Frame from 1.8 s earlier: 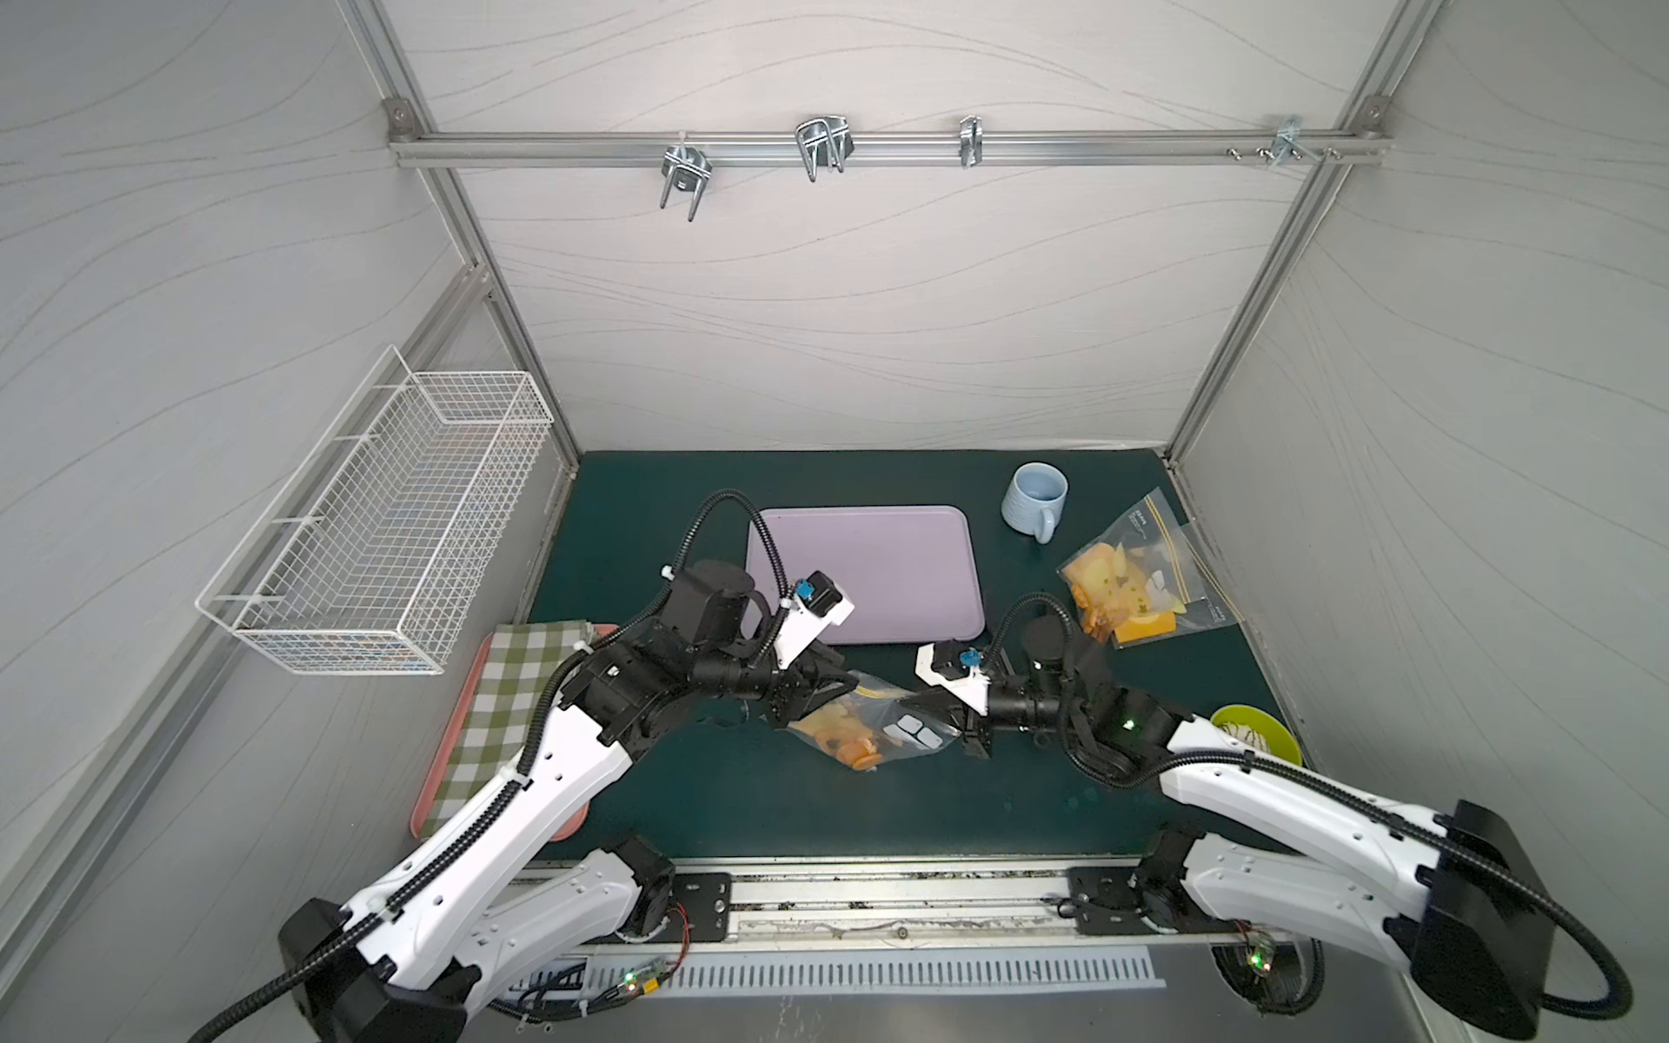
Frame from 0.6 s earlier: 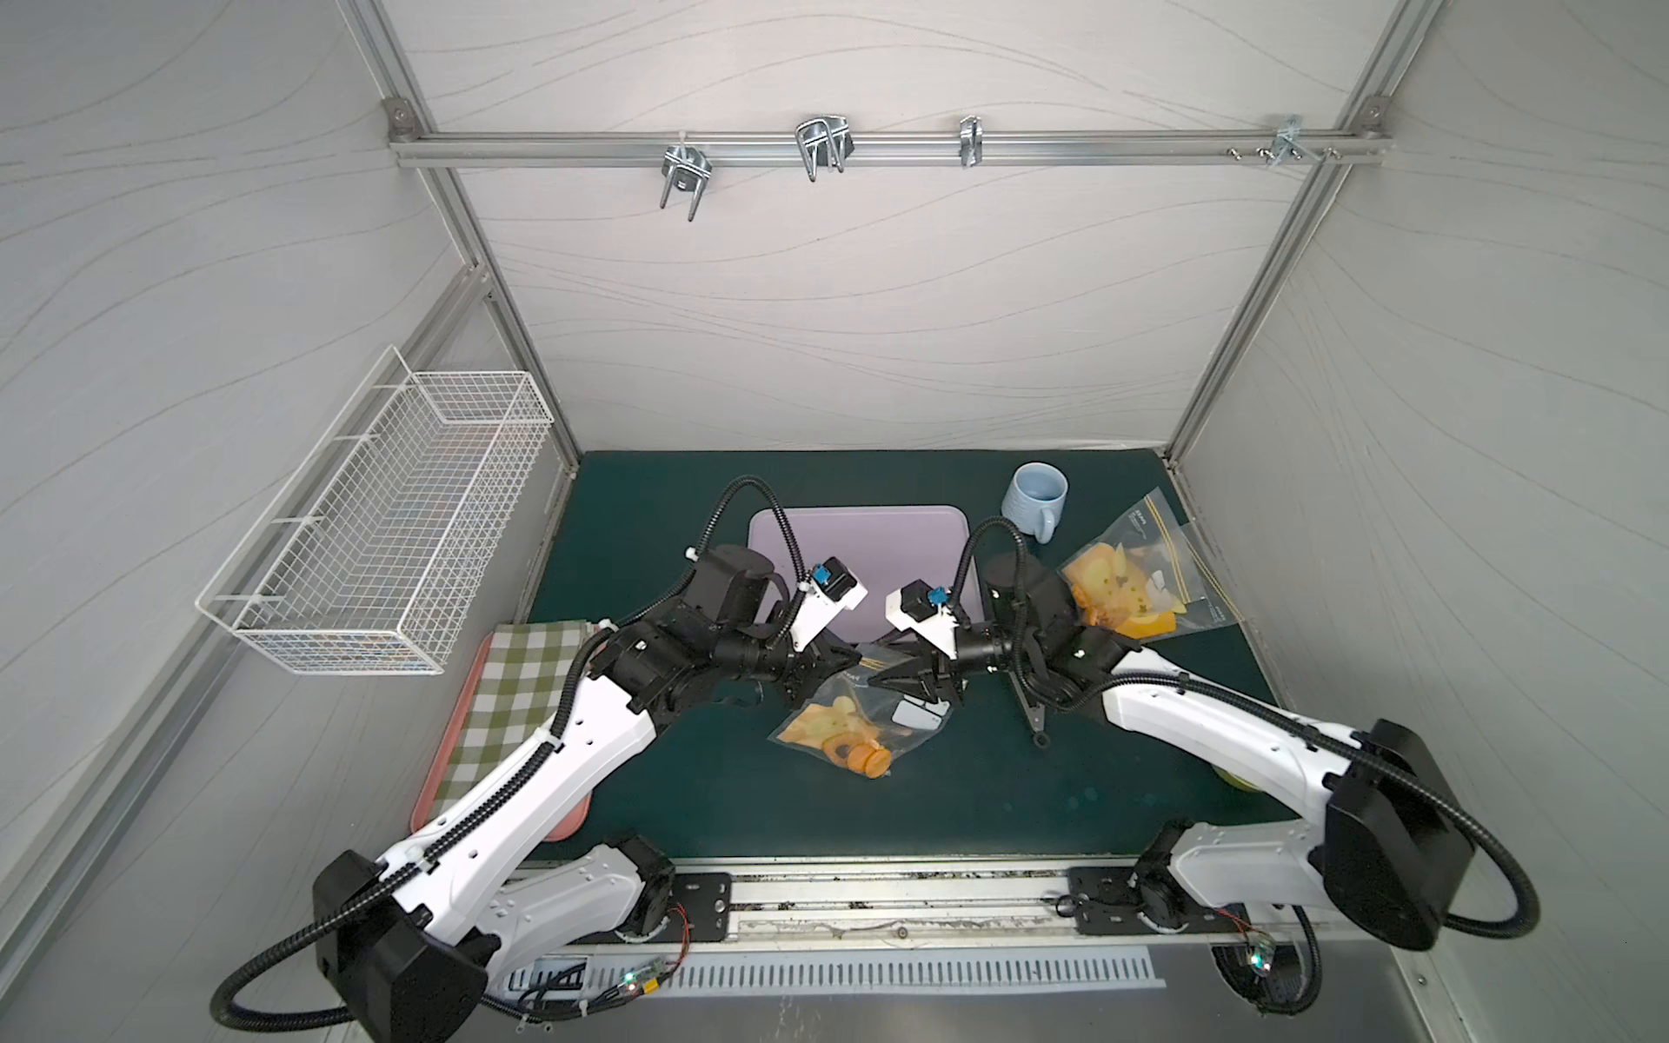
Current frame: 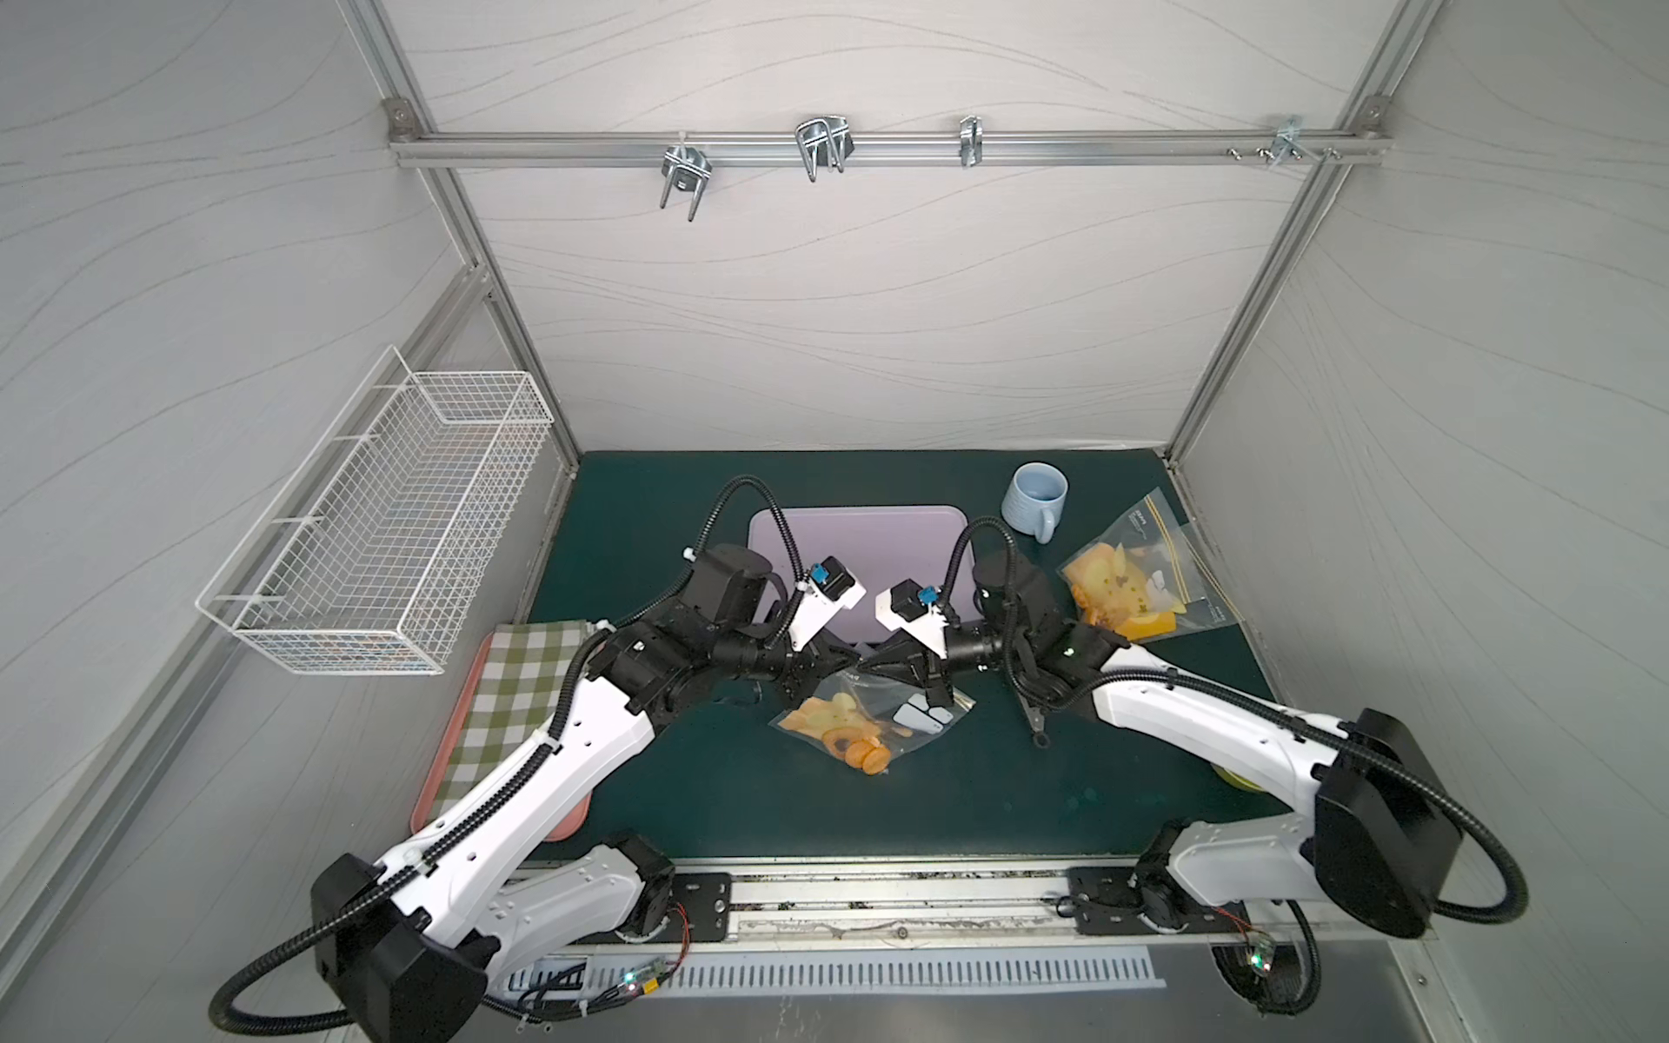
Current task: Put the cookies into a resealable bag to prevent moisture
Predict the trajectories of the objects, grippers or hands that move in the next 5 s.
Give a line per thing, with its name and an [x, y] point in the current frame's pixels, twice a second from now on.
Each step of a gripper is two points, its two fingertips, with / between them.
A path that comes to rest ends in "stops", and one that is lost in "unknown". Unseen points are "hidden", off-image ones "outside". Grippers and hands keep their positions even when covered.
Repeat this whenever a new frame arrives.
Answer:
robot's left gripper: [856, 654]/[857, 655] [856, 654]/[856, 654] [854, 651]/[855, 652] [854, 649]/[854, 650] [853, 648]/[853, 649] [847, 638]/[860, 662] [834, 627]/[857, 690] [853, 643]/[859, 695] [863, 662]/[865, 704] [865, 683]/[865, 685] [865, 681]/[865, 683]
robot's right gripper: [858, 667]/[858, 667] [870, 670]/[870, 668] [883, 675]/[883, 674] [892, 682]/[893, 674] [899, 699]/[903, 675] [909, 688]/[909, 688] [922, 678]/[922, 678] [941, 698]/[941, 698] [935, 705]/[935, 704] [932, 705]/[932, 705] [900, 718]/[895, 673]

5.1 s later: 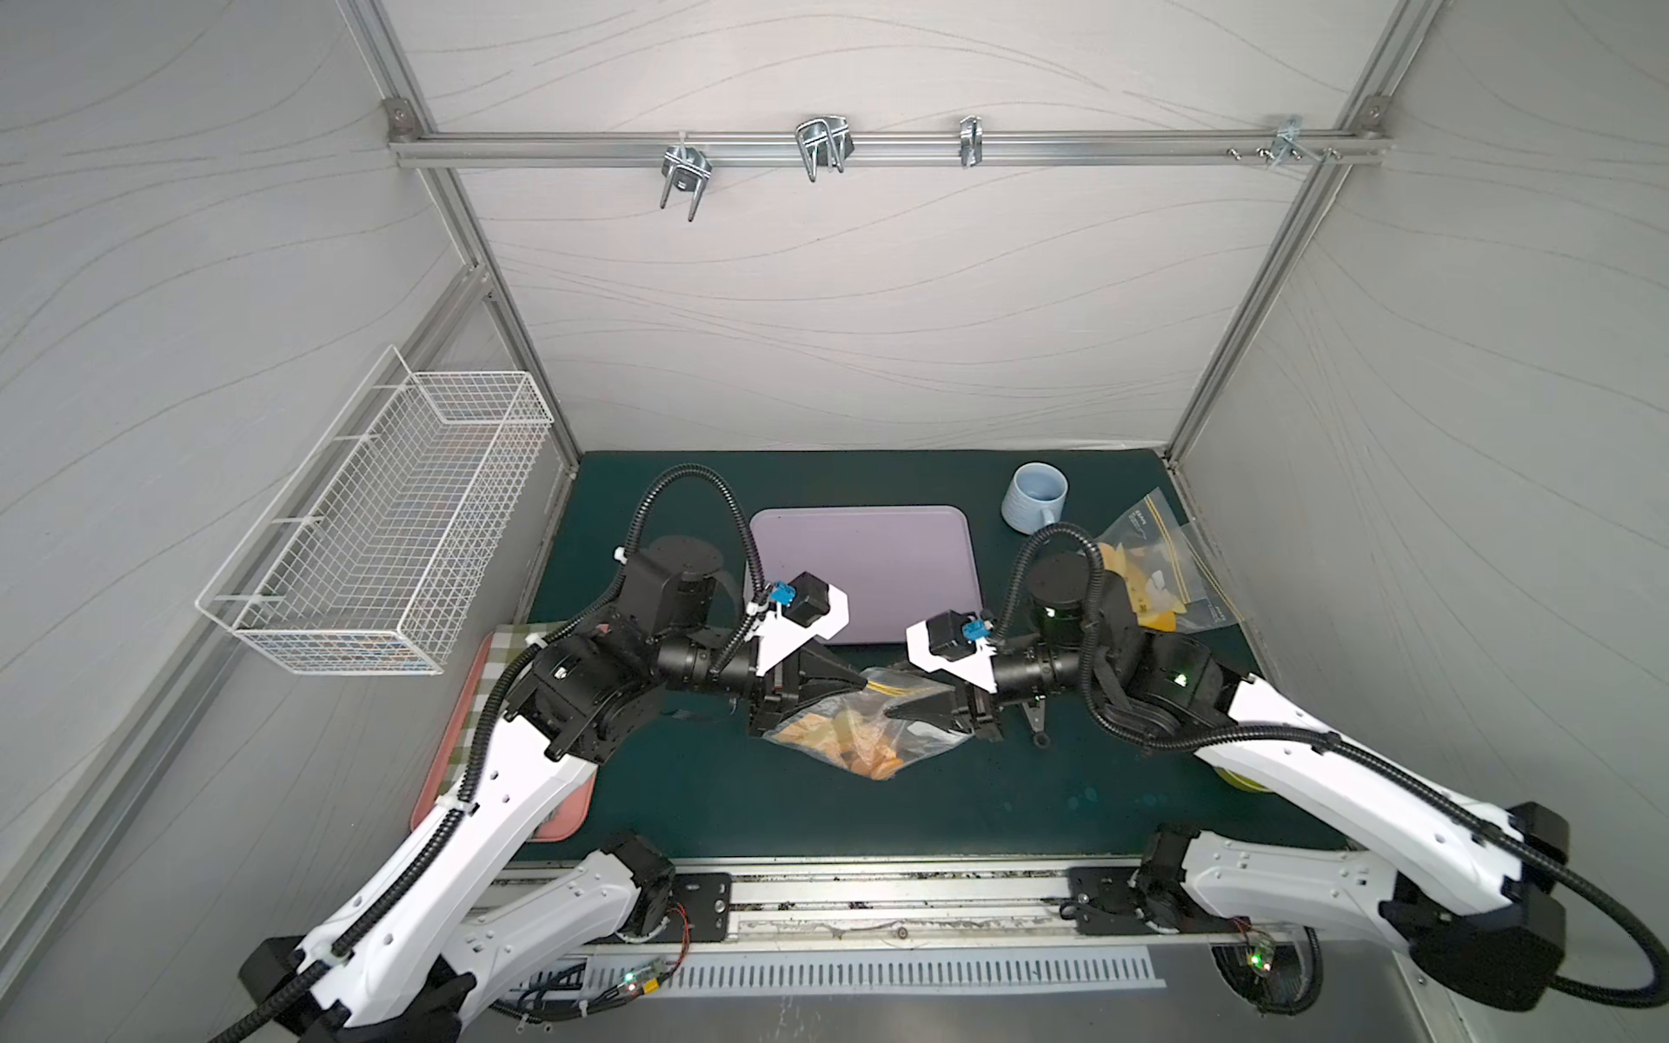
robot's left gripper: [865, 681]/[865, 682] [866, 678]/[866, 679] [865, 675]/[865, 676] [865, 673]/[865, 674] [864, 674]/[864, 675] [862, 674]/[862, 675] [854, 667]/[854, 668] stops
robot's right gripper: [887, 709]/[884, 672] [865, 686]/[865, 664] [869, 686]/[869, 673] [879, 686]/[879, 683] [895, 686]/[895, 686] [909, 687]/[910, 683] [929, 693]/[930, 688] [942, 715]/[951, 664] [944, 701]/[949, 676] [946, 690]/[946, 688] [940, 697]/[942, 687]

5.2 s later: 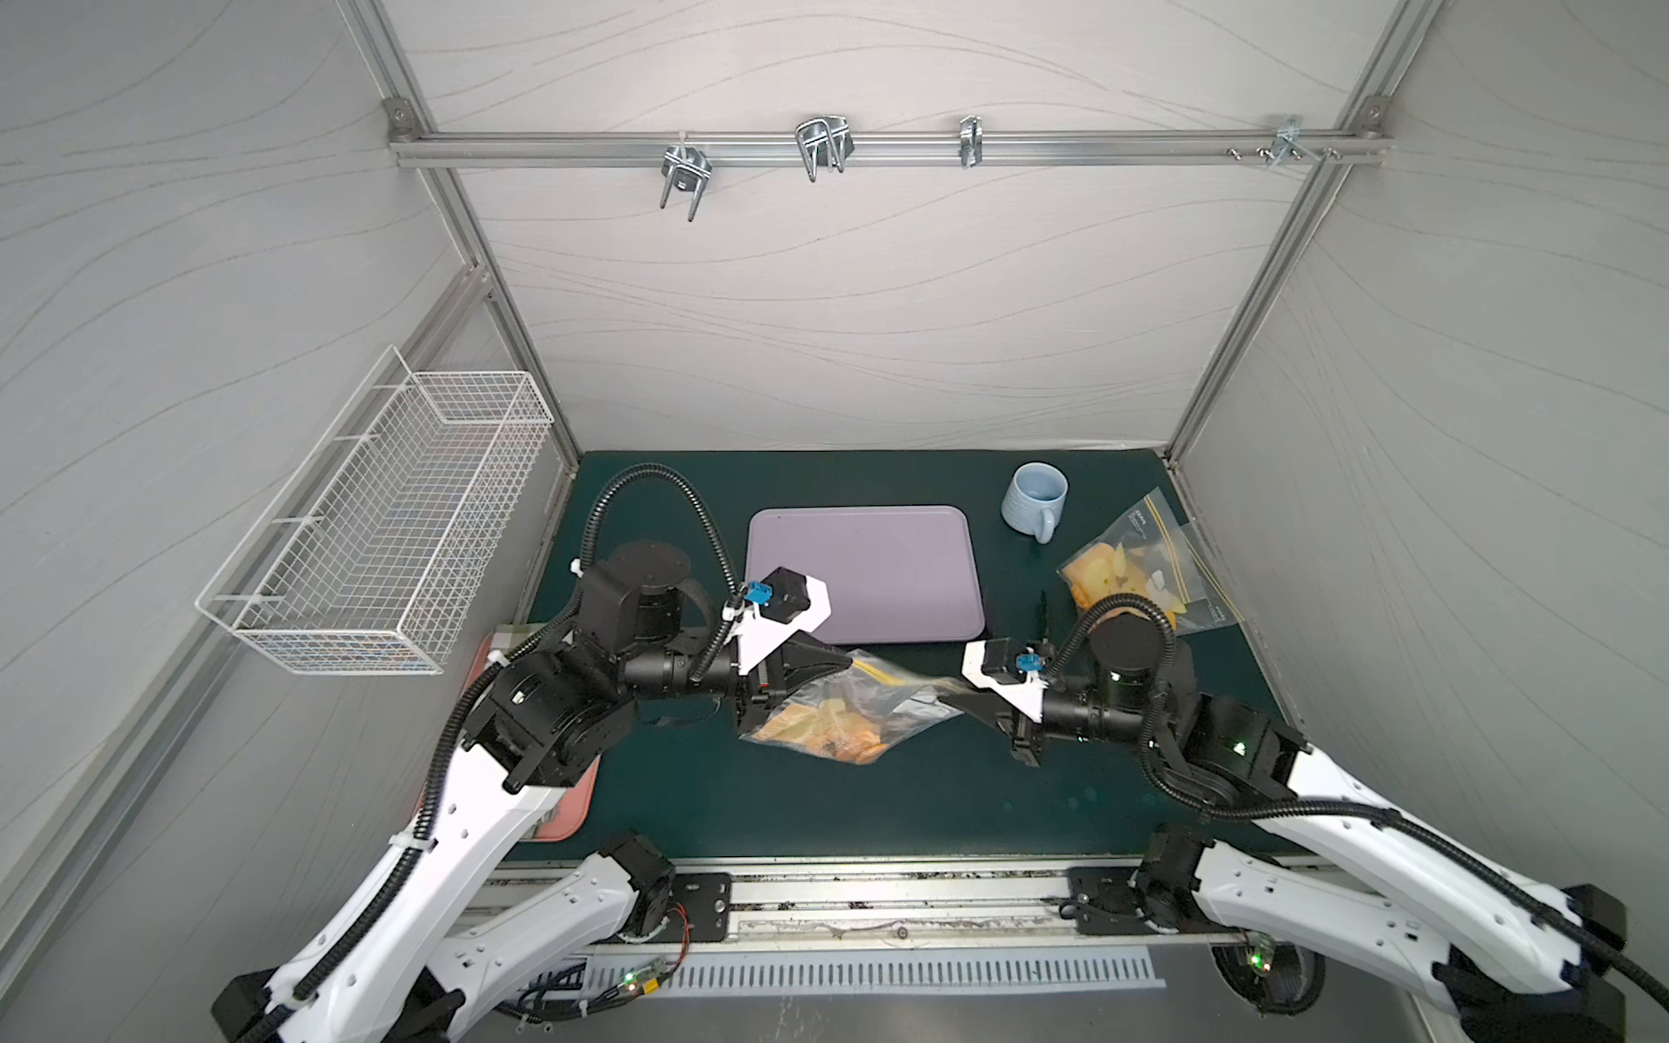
robot's right gripper: [939, 695]/[940, 688] [934, 703]/[937, 684] [926, 700]/[928, 685] [923, 702]/[925, 685] [916, 694]/[916, 689] [900, 695]/[901, 678] [895, 700]/[896, 676] [883, 695]/[884, 669] [874, 689]/[874, 670] [858, 677]/[859, 672] [853, 672]/[853, 671]

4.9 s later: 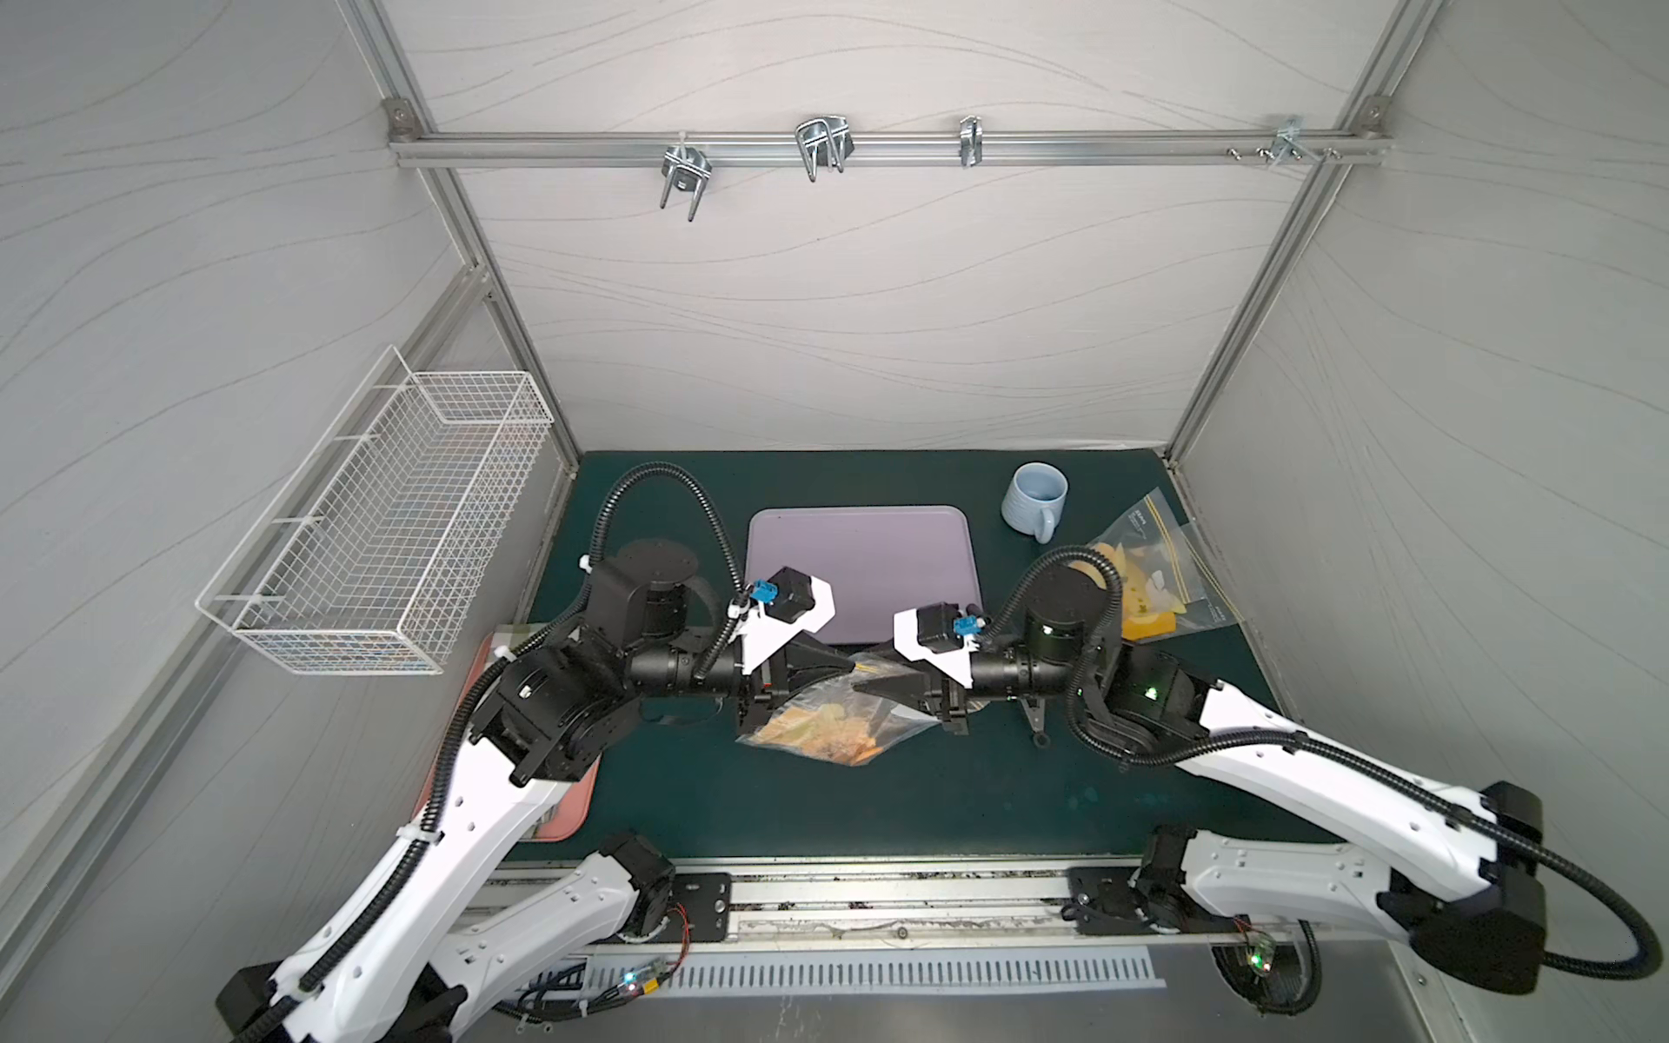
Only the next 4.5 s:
clear resealable bag of cookies: [842, 709] [845, 709] [868, 709] [940, 640] [1061, 578] [1082, 571] [1111, 574] stops
robot's left gripper: [852, 664]/[852, 665] [853, 664]/[853, 665] [850, 658]/[851, 664] [803, 570]/[854, 629] [774, 566]/[835, 599] [765, 571]/[828, 601] [719, 564]/[786, 574] [651, 594]/[720, 584] [630, 631]/[697, 623] [624, 607]/[685, 594]
robot's right gripper: [853, 685]/[853, 662] [852, 688]/[854, 650] [901, 672]/[901, 671] [954, 605]/[954, 604] [1071, 530]/[1072, 530] [1104, 525]/[1104, 525] [1122, 532]/[1163, 538] [1182, 546]/[1249, 579] [1108, 642]/[1175, 654] [1059, 615]/[1116, 614]

